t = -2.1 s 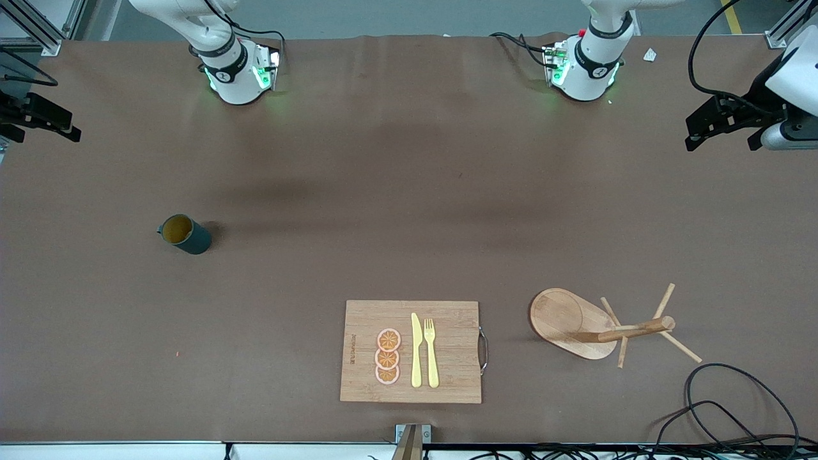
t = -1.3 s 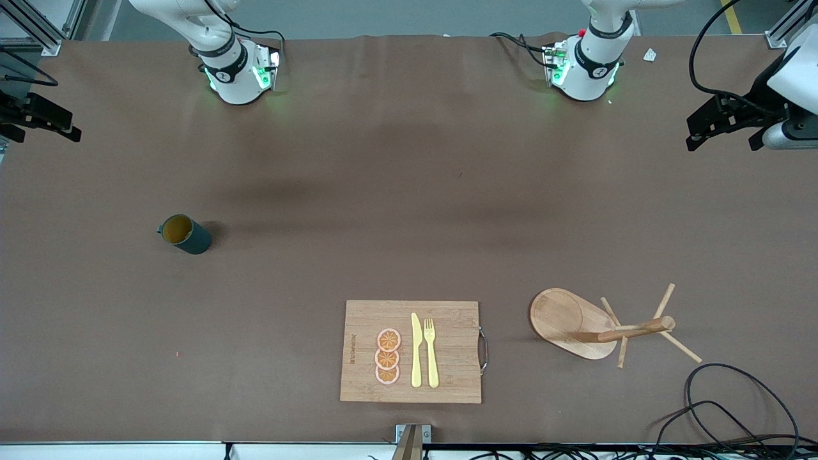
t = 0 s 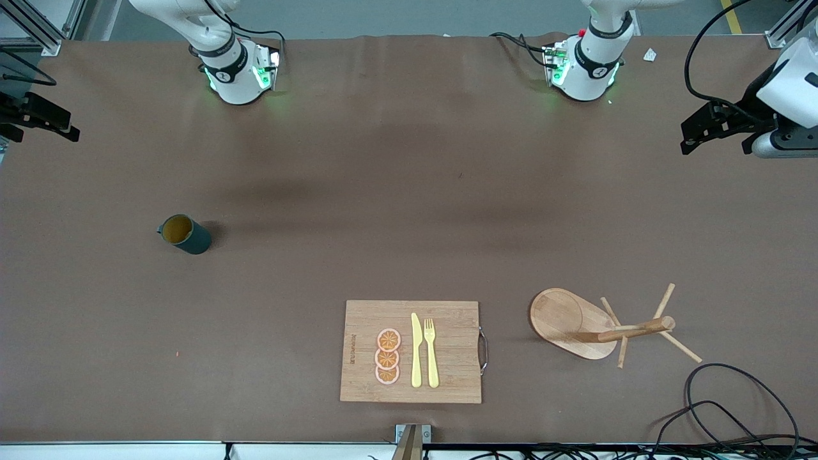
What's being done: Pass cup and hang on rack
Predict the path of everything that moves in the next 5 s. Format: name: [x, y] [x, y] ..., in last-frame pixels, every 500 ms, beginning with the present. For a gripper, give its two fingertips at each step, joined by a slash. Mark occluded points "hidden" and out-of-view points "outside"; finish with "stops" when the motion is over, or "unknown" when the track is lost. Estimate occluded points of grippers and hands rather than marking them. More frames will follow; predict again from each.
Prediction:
dark teal cup with yellow interior: [185, 234] [185, 234] [185, 234] [185, 234] [185, 234] [186, 234] [196, 230] [250, 219] [337, 207] [388, 211] [403, 220]
robot's right gripper: [24, 137]/[76, 137] [48, 194]/[96, 194] [104, 235]/[144, 227] [141, 238]/[175, 225] [147, 242]/[179, 228] [158, 240]/[178, 231] [175, 233]/[177, 233] [223, 221]/[224, 221] [323, 202]/[325, 202] [378, 205]/[380, 205] [392, 215]/[394, 216]

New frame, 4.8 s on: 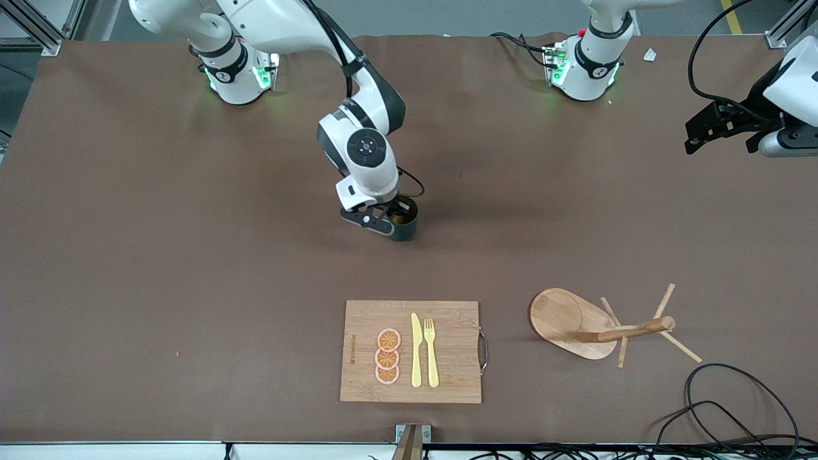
robot's left gripper: [689, 150]/[746, 148] [689, 150]/[746, 148] [690, 150]/[747, 148] [690, 149]/[746, 148] [607, 176]/[659, 172] [480, 183]/[525, 175] [409, 183]/[448, 170] [377, 186]/[409, 170] [380, 181]/[409, 167] [386, 189]/[414, 177] [390, 200]/[416, 189]
robot's right gripper: [388, 212]/[389, 212] [387, 215]/[399, 219] [329, 209]/[365, 217] [209, 221]/[249, 219] [140, 228]/[180, 221] [93, 228]/[136, 220] [50, 217]/[97, 215] [34, 215]/[83, 214] [41, 205]/[89, 204] [32, 177]/[81, 176] [27, 150]/[76, 148]

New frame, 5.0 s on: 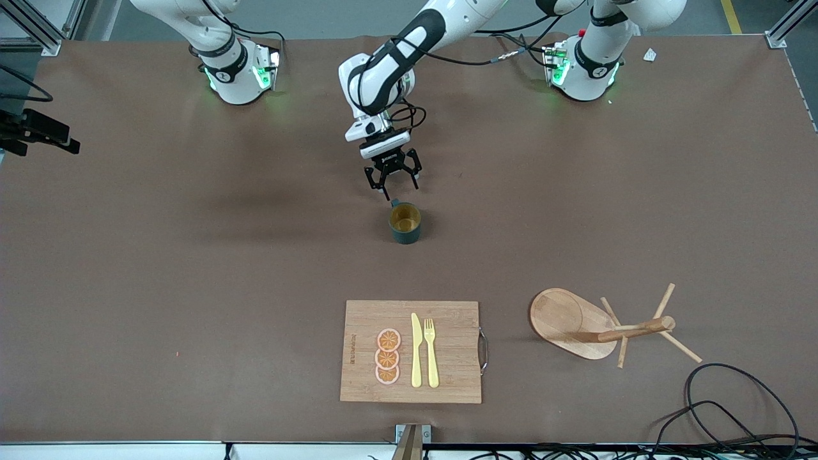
dark teal cup with yellow interior: [405, 222] [405, 222] [403, 222] [395, 217] [431, 223] [483, 240] [533, 263] [569, 280] [584, 298] [590, 308] [595, 314]
robot's left gripper: [390, 199]/[416, 188] [390, 212]/[414, 201] [400, 212]/[408, 208] [388, 205]/[394, 202] [403, 201]/[410, 196] [469, 225]/[474, 217] [517, 250]/[517, 240] [570, 272]/[568, 260] [590, 292]/[587, 281] [597, 304]/[595, 292] [600, 308]/[597, 296]

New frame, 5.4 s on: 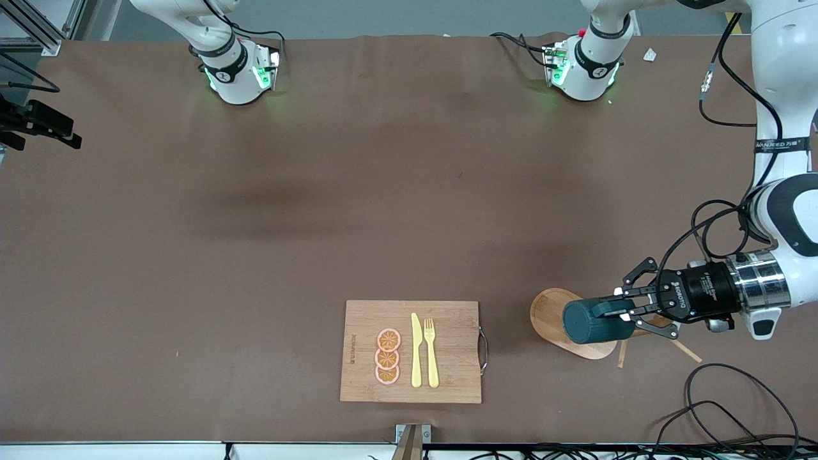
dark teal cup with yellow interior: [598, 319] [620, 328] [620, 328] [617, 333] stops
robot's left gripper: [604, 315]/[601, 304] [632, 324]/[628, 312] [629, 325]/[625, 314] [631, 332]/[623, 309] [657, 346]/[638, 294] [648, 302]/[636, 252] [613, 271]/[629, 234] [642, 185]/[690, 173] [672, 155]/[726, 156] [657, 151]/[712, 150] [682, 149]/[738, 146]

